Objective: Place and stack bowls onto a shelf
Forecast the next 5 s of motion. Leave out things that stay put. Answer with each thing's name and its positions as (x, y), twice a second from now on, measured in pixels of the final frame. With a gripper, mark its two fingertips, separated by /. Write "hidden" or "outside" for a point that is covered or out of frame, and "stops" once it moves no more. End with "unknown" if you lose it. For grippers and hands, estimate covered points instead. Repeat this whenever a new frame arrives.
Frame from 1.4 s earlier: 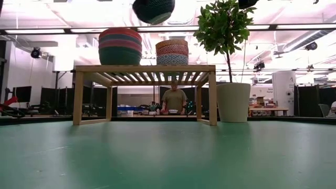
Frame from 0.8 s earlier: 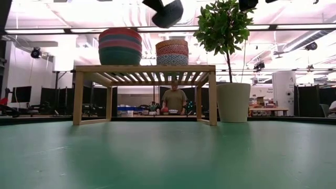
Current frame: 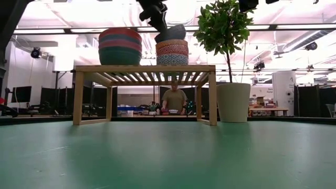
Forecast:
robot's left gripper: (167, 33)/(167, 33) (163, 35)/(163, 35) (165, 34)/(164, 35) (166, 33)/(165, 34) (159, 21)/(158, 21) outside outside (73, 12)/(69, 8) (72, 30)/(68, 27) (78, 44)/(74, 41) (80, 47)/(77, 44)
robot's right gripper: outside outside outside outside outside/(227, 1) (243, 3)/(238, 5) (258, 0)/(252, 3) (264, 6)/(258, 9) (276, 19)/(271, 22) (276, 32)/(273, 34) (267, 46)/(265, 47)

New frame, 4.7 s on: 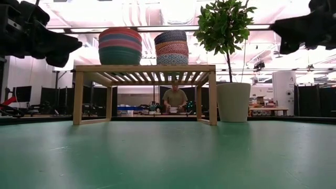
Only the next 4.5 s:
robot's right gripper: (273, 39)/(270, 40) (267, 47)/(265, 49) stops

